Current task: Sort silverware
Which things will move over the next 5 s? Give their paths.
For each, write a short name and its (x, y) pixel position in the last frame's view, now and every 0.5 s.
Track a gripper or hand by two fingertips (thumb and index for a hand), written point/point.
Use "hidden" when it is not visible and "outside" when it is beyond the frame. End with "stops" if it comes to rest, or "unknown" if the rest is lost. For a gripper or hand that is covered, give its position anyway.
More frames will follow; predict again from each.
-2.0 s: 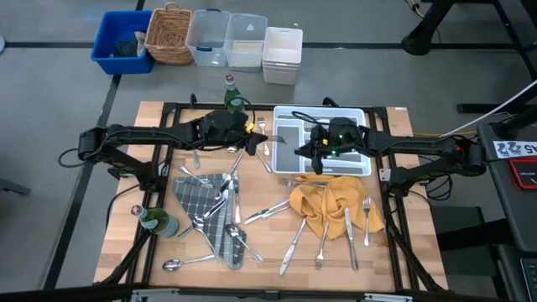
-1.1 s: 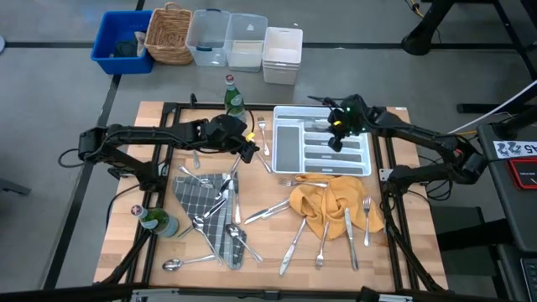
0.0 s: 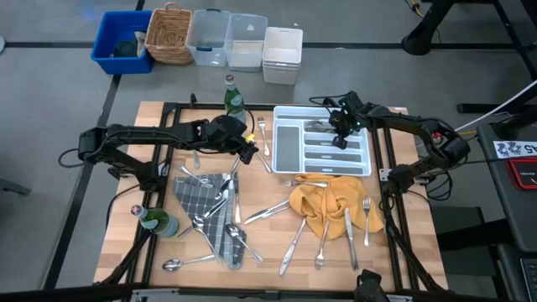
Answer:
robot's left gripper: (254, 146)/(257, 149) (254, 146)/(258, 149) (244, 152)/(248, 155) (249, 156)/(253, 157) (250, 157)/(255, 157) (256, 154)/(261, 153) (255, 152)/(260, 150) (255, 150)/(257, 149) (251, 152)/(252, 152) (252, 153)/(255, 153) (255, 157)/(259, 157)
robot's right gripper: (334, 130)/(334, 130) (341, 126)/(343, 122) (327, 127)/(330, 125) (300, 123)/(302, 120) (285, 136)/(287, 133) stops

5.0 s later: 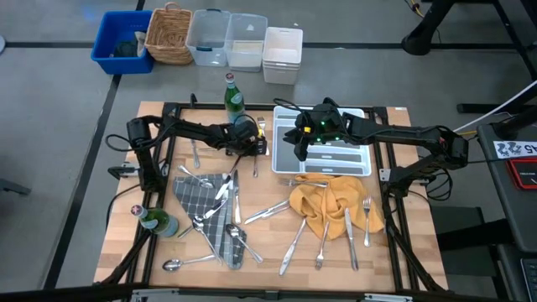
small silver spoon: (255, 159) (256, 159) (256, 159) (263, 154) (279, 145) (283, 152) (284, 149) (286, 146) (288, 145) (288, 149) (297, 148)
robot's left gripper: (255, 157)/(259, 157) (255, 157)/(255, 157) (259, 156)/(259, 156) (266, 151)/(266, 151) (283, 143)/(283, 143) (285, 151)/(285, 151) (286, 148)/(286, 148) (289, 144)/(289, 144) (290, 144)/(290, 144) (290, 146)/(290, 146) (291, 149)/(291, 149)
robot's right gripper: (284, 139)/(285, 135) (284, 139)/(285, 135) (285, 141)/(287, 138) (286, 141)/(289, 139) (285, 144)/(287, 142) (281, 141)/(283, 139) (286, 149)/(288, 147) (292, 139)/(295, 138) (290, 140)/(291, 139) (288, 135)/(290, 133) (289, 133)/(289, 133)

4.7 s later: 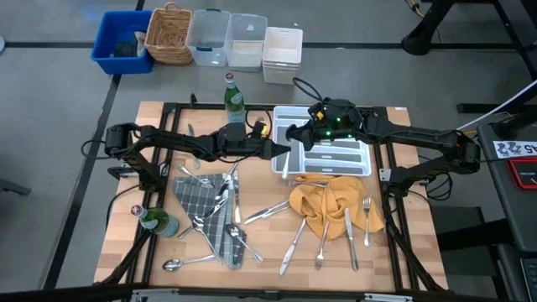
small silver spoon: (289, 151) (302, 147) (315, 143) (329, 138) (340, 134) (339, 138) (338, 142) stops
robot's left gripper: (291, 149)/(291, 149) (290, 149)/(291, 149) (286, 153)/(288, 154) (284, 155)/(286, 157) (283, 155)/(285, 157) (282, 156)/(284, 158) (281, 157)/(283, 159) (271, 162)/(273, 163) (231, 166)/(234, 169) stops
robot's right gripper: (288, 134)/(290, 132) (289, 133)/(289, 133) (305, 132)/(306, 131) (326, 120)/(326, 120) (331, 128)/(332, 128) (329, 136)/(329, 136) stops

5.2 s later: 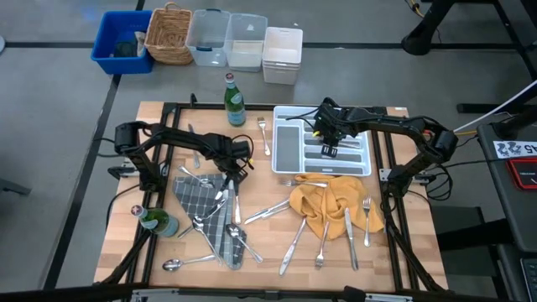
silver table knife: (229, 176) (227, 175) (233, 172) (239, 168) (263, 155) (293, 141) (315, 136) (324, 146) (328, 150) (332, 154) (334, 157)
robot's left gripper: (229, 169)/(233, 172) (229, 171)/(230, 173) (230, 169)/(230, 170) (238, 161)/(239, 162) (275, 138)/(276, 138) (296, 127)/(297, 128) (325, 132)/(325, 134) (328, 143)/(328, 144) (328, 146)/(328, 148) (326, 146)/(327, 151) (322, 139)/(323, 145)
robot's right gripper: (327, 140)/(329, 135) (327, 140)/(329, 135) (328, 140)/(329, 135) (326, 132)/(328, 127) (329, 119)/(331, 113) (320, 120)/(324, 116) (340, 114)/(344, 111) (346, 114)/(351, 111) (344, 117)/(349, 116) (343, 122)/(347, 120) (346, 142)/(350, 139)

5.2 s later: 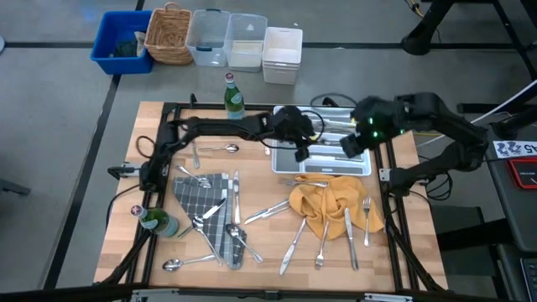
robot's left gripper: (315, 135)/(316, 141) (286, 136)/(286, 142) (278, 138)/(277, 144) (278, 139)/(277, 145) (278, 140)/(278, 146) (278, 141)/(278, 146) (267, 134)/(266, 140) (244, 127)/(243, 133) (223, 129)/(224, 135) (228, 136)/(229, 142) (233, 142)/(233, 148)
robot's right gripper: (345, 152)/(350, 150) (350, 193)/(356, 192) (342, 229)/(348, 227) (348, 238)/(354, 237) (348, 240)/(354, 238) (348, 238)/(353, 236) (347, 237)/(352, 235) (349, 236)/(350, 236) (352, 242)/(352, 242) (348, 201)/(348, 201) (340, 158)/(340, 158)

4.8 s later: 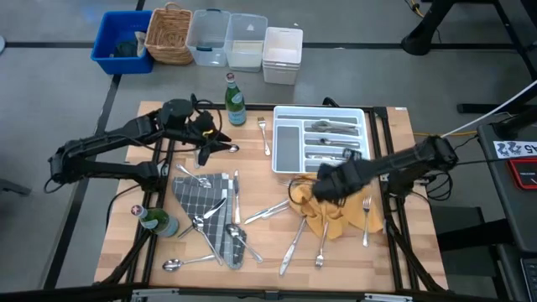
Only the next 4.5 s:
human hand: outside (74, 211)/(76, 223) (65, 125)/(69, 133) (61, 107)/(60, 117) (52, 28)/(52, 39) (60, 10)/(62, 16) (61, 5)/(65, 12) (54, 31)/(59, 42) (48, 47)/(56, 62) (47, 48)/(56, 63)
robot's left gripper: (231, 141)/(231, 147) (234, 144)/(234, 150) (232, 141)/(234, 147) (229, 145)/(231, 150) (225, 151)/(228, 155) (214, 184)/(216, 189) (222, 204)/(222, 210) (224, 222)/(225, 227) (226, 223)/(227, 229) (228, 225)/(229, 229)
robot's right gripper: (340, 173)/(340, 173) (334, 153)/(334, 153) (335, 157)/(335, 157) (330, 155)/(330, 154) (331, 151)/(331, 150) stops

